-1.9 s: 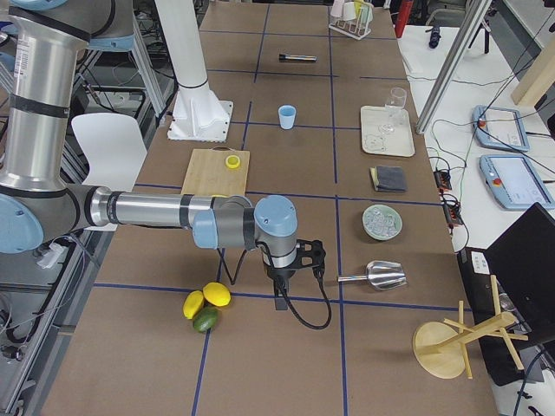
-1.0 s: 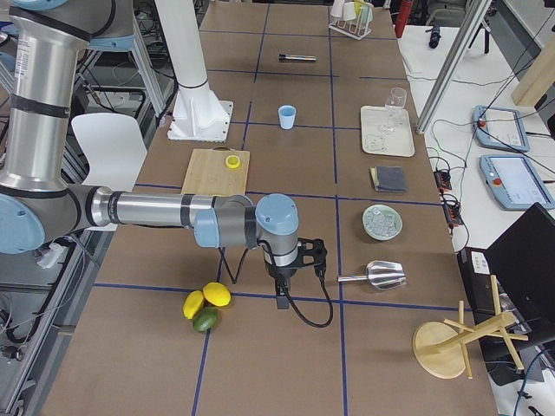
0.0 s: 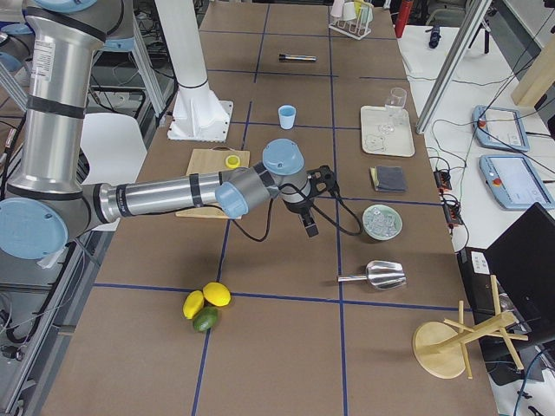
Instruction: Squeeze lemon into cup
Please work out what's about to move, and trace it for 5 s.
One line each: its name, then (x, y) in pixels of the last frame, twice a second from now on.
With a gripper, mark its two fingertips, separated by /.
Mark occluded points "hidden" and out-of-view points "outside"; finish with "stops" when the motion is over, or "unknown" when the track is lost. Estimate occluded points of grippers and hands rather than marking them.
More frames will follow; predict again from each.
robot's right gripper: (302, 204)/(313, 229) (291, 171)/(300, 193) (277, 156)/(281, 176) (257, 147)/(257, 164) (246, 141)/(245, 156) (245, 149)/(243, 164) (239, 153)/(238, 168) (235, 153)/(234, 168) stops

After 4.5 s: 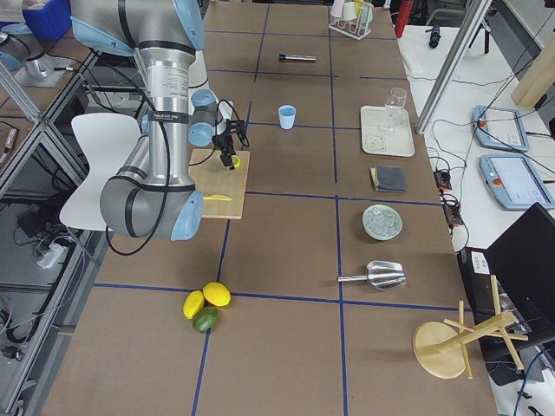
yellow lemon slice: (234, 161) (234, 161) (234, 161) (234, 160) (235, 157) (236, 153) (239, 150) (242, 145) (246, 138) (255, 129) (268, 120)
robot's right gripper: (234, 156)/(233, 169) (234, 157)/(233, 169) (234, 158)/(233, 168) (234, 157)/(234, 168) (235, 155)/(234, 165) (235, 149)/(235, 160) (239, 145)/(238, 156) (242, 142)/(241, 153) (244, 138)/(243, 149) (251, 122)/(250, 133) (265, 114)/(264, 124)

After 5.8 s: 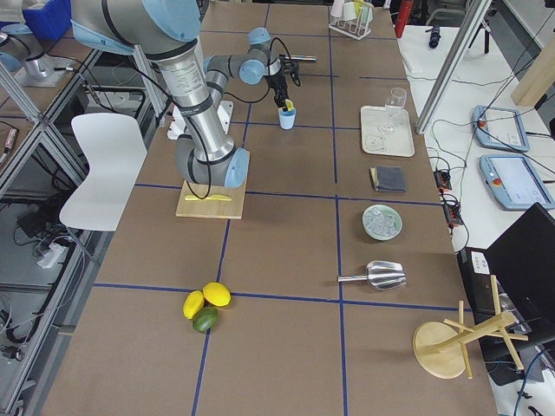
robot's left gripper: outside outside outside outside outside outside outside outside outside/(319, 1) (320, 20)/(318, 27) (318, 46)/(318, 50)
robot's right gripper: (287, 102)/(286, 111) (294, 100)/(292, 109) (290, 103)/(289, 112) (287, 105)/(286, 113) (287, 102)/(285, 113) (291, 103)/(292, 116) (312, 118)/(319, 131) (330, 149)/(338, 166) (327, 187)/(336, 206) (318, 214)/(325, 237) (315, 223)/(321, 248)

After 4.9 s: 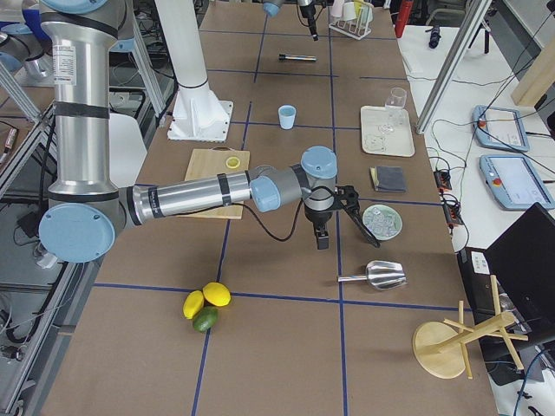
steel muddler with black tip: (297, 58) (297, 58) (297, 58) (297, 58) (298, 58) (298, 57) (305, 53) (311, 50) (311, 50) (310, 53) (305, 69)
robot's left gripper: (318, 43)/(318, 47) (319, 52)/(319, 57) (315, 57)/(315, 61) (312, 58)/(311, 62) (311, 58)/(310, 62) (311, 59)/(310, 61) (317, 55)/(315, 58) (327, 46)/(324, 48) (332, 32)/(327, 34) (319, 42)/(313, 42) (311, 58)/(305, 58)
robot's right gripper: (316, 223)/(321, 248) (315, 224)/(321, 248) (315, 224)/(320, 249) (315, 225)/(320, 249) (315, 224)/(320, 249) (315, 225)/(320, 249) (315, 225)/(320, 250) (314, 225)/(318, 250) (314, 227)/(319, 252) (313, 238)/(320, 266) (296, 259)/(305, 290)

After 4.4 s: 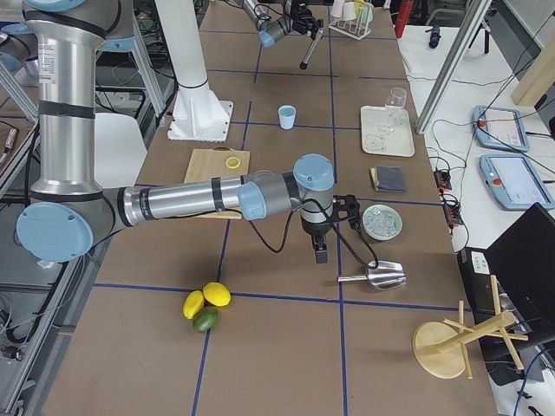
steel muddler with black tip: (311, 49) (306, 66) (301, 82) (295, 93) (292, 99) (291, 102) (292, 101) (301, 84) (312, 76) (315, 65) (312, 58)
robot's left gripper: (322, 38)/(316, 39) (312, 54)/(306, 54) (306, 74)/(300, 74) (303, 83)/(298, 85) (301, 90)/(295, 91) (300, 95)/(295, 97) (299, 91)/(293, 93) (310, 72)/(305, 73) (326, 65)/(321, 67) (330, 67)/(327, 69) (328, 59)/(327, 62)
robot's right gripper: (316, 232)/(321, 260) (298, 257)/(307, 287) (294, 262)/(302, 294) (293, 264)/(301, 295) (293, 264)/(301, 296) (293, 265)/(301, 296) (293, 265)/(301, 296) (294, 267)/(302, 298) stops

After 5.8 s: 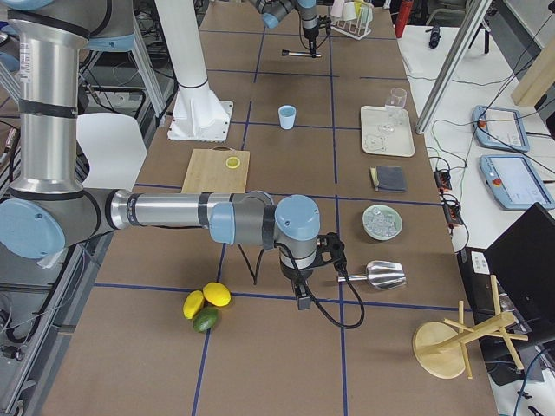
robot's left gripper: (315, 56)/(315, 59) (316, 61)/(315, 64) (316, 61)/(315, 64) (318, 55)/(317, 63) (333, 18)/(329, 28) outside outside outside stops

